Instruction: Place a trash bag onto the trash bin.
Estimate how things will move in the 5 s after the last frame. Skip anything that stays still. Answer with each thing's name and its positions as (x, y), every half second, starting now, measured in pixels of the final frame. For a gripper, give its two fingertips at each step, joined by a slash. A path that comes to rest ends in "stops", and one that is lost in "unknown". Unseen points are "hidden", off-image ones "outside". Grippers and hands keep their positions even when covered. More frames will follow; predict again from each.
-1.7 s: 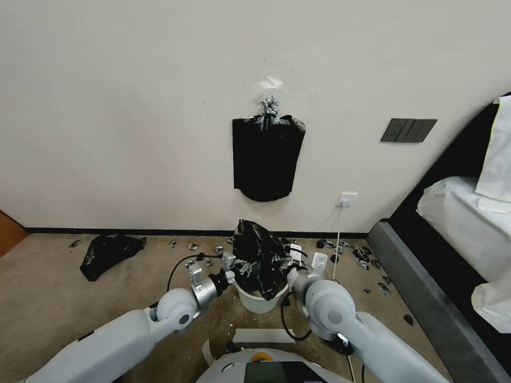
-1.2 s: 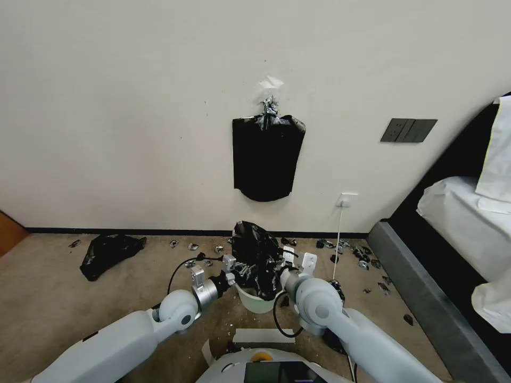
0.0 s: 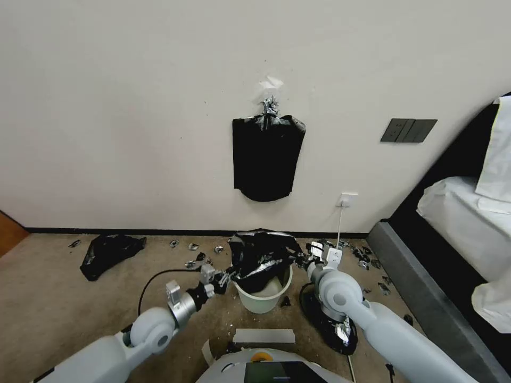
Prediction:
black plastic trash bag: (262, 259) (264, 263) (263, 268) (262, 273) (262, 273) (261, 272) (261, 274) (263, 280) (264, 285) stops
robot's left gripper: (240, 268)/(240, 268) (238, 281)/(238, 281) (233, 286)/(233, 286) (230, 283)/(230, 284) (229, 283)/(230, 283) (229, 273)/(229, 274) (230, 281)/(230, 281) (227, 288)/(227, 288) (227, 294)/(227, 294) (230, 287)/(230, 287) (233, 285)/(233, 285)
robot's right gripper: (298, 253)/(296, 252) (303, 263)/(301, 262) (303, 277)/(301, 277) (303, 280)/(301, 280) (307, 282)/(305, 282) (309, 280)/(306, 280) (309, 285)/(307, 285) (311, 292)/(309, 293) (311, 296)/(309, 296) (309, 291)/(307, 292) (308, 290)/(306, 291)

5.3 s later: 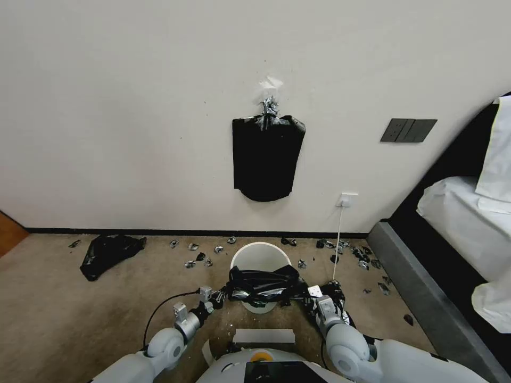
robot's left gripper: (232, 285)/(232, 285) (231, 285)/(233, 286) (221, 285)/(230, 298) (211, 283)/(221, 307) (196, 241)/(211, 260) (193, 227)/(212, 244) (187, 229)/(208, 244) (186, 232)/(207, 247) stops
robot's right gripper: (308, 291)/(306, 291) (308, 289)/(306, 289) (317, 290)/(304, 295) (320, 291)/(306, 296) (330, 266)/(316, 272) (294, 237)/(287, 250) (271, 236)/(269, 248) (265, 236)/(264, 247) (263, 244)/(263, 253) (259, 250)/(259, 252) (266, 244)/(265, 246)

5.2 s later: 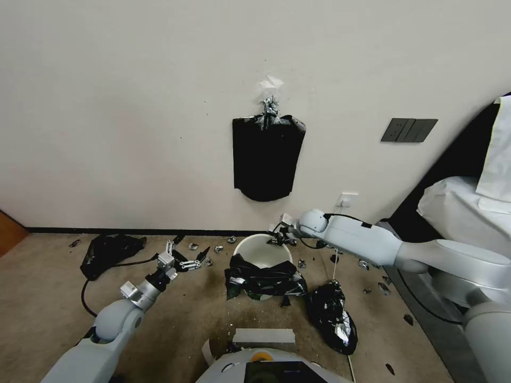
black plastic trash bag: (263, 279) (264, 278) (258, 268) (251, 258) (246, 256) (246, 270) (245, 284) (246, 291) stops
white trash bin: (263, 267) (266, 263) (266, 255) (264, 248) (262, 251) (261, 264) (261, 277) (261, 284) stops
robot's left gripper: (188, 233)/(209, 248) (191, 232)/(211, 247) (190, 229)/(211, 244) (185, 226)/(207, 238) (182, 226)/(204, 237) (183, 227)/(205, 238) (183, 228)/(205, 239) (185, 230)/(207, 242) (188, 232)/(210, 244) (203, 263)/(221, 276) (207, 269)/(227, 276)
robot's right gripper: (267, 240)/(267, 242) (274, 238)/(273, 238) (282, 231)/(282, 232) (289, 234)/(289, 234) (284, 251)/(283, 250) (284, 266)/(283, 265) (287, 274)/(286, 273) (290, 281)/(283, 279) (300, 281)/(282, 276) (312, 264)/(287, 261) (315, 260)/(289, 256)

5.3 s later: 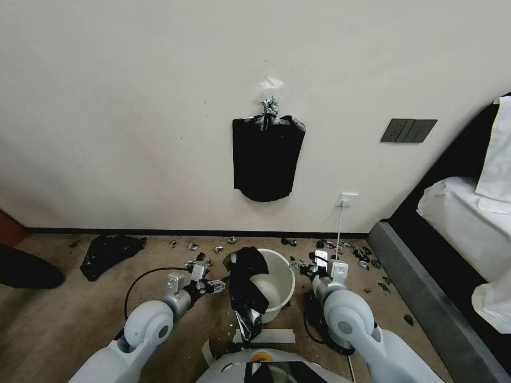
black plastic trash bag: (246, 292) (246, 292) (246, 291) (246, 291) (246, 291) (246, 291) (247, 291) (248, 291) (248, 290) (243, 280) (239, 269)
white trash bin: (262, 285) (262, 285) (262, 285) (262, 285) (262, 285) (262, 285) (262, 285) (262, 285) (261, 285) (258, 278) (254, 271)
robot's left gripper: (209, 273)/(229, 278) (217, 275)/(236, 279) (216, 273)/(235, 277) (218, 275)/(237, 277) (221, 277)/(241, 278) (223, 280)/(242, 280) (225, 284)/(243, 282) (228, 286)/(243, 285) (233, 285)/(240, 284) (234, 271)/(235, 271) (230, 253)/(230, 253)
robot's right gripper: (316, 260)/(291, 256) (319, 261)/(294, 257) (320, 261)/(295, 257) (321, 262)/(295, 257) (321, 262)/(295, 257) (322, 263)/(296, 258) (323, 263)/(297, 258) (324, 264)/(298, 259) (324, 256)/(298, 252) (304, 233)/(278, 237) (269, 249)/(245, 245)

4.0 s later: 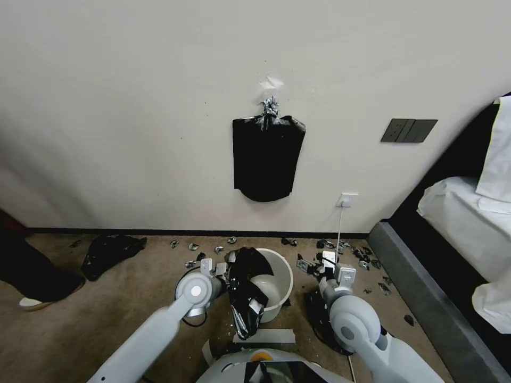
black plastic trash bag: (248, 290) (243, 280) (239, 269) (236, 264) (234, 263) (234, 263) (234, 263) (239, 256) (245, 250) (249, 247) (250, 248)
white trash bin: (261, 285) (258, 278) (254, 271) (251, 268) (250, 267) (250, 266) (250, 266) (249, 270) (247, 273) (248, 271) (250, 262)
robot's left gripper: (233, 285)/(240, 284) (234, 271)/(235, 271) (230, 253)/(230, 253) (230, 251)/(230, 251) (231, 250)/(231, 250) (231, 249)/(231, 249) (231, 250)/(231, 250) (229, 251)/(229, 251) (228, 250)/(228, 250) stops
robot's right gripper: (324, 256)/(298, 252) (304, 233)/(278, 237) (269, 249)/(245, 245) (252, 253)/(229, 247) (252, 251)/(229, 247) (247, 247)/(234, 245) (244, 243)/(242, 243) (253, 232)/(251, 232) (268, 223)/(266, 223) (277, 224)/(275, 223) (283, 233)/(281, 233)

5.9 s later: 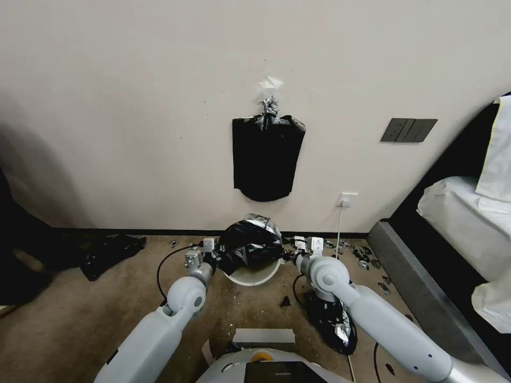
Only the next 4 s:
black plastic trash bag: (251, 244) (250, 238) (249, 232) (248, 228) (248, 227) (251, 230) stops
white trash bin: (251, 253) (250, 244) (249, 236) (248, 232) (247, 231) (250, 233) stops
robot's left gripper: (225, 240)/(226, 240) (227, 238)/(227, 238) (223, 233)/(223, 233) (219, 228)/(219, 228) (220, 229)/(220, 229) (223, 232)/(223, 232) stops
robot's right gripper: (284, 250)/(281, 250) (284, 258)/(280, 258) (288, 256)/(278, 259) (297, 247)/(275, 256) (276, 231)/(261, 255) (271, 228)/(261, 255) (267, 232)/(261, 252) (263, 243)/(262, 247) (264, 248)/(263, 251)

